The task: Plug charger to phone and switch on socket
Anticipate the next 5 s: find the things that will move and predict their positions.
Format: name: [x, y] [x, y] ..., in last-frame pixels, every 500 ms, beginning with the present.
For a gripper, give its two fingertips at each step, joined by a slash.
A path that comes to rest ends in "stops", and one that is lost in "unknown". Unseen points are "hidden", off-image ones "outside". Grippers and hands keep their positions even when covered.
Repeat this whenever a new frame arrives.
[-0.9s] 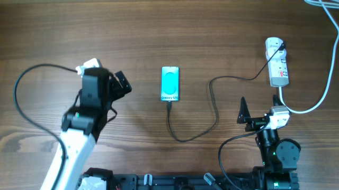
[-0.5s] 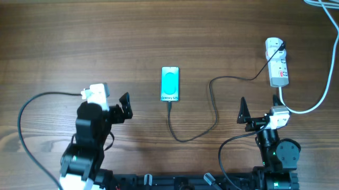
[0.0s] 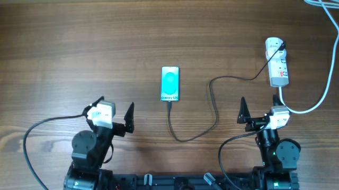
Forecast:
robot's left gripper: [104, 98]/[132, 104] [101, 100]/[128, 102] [95, 101]/[122, 101] [90, 101]/[119, 101] [85, 102]/[114, 100] stops

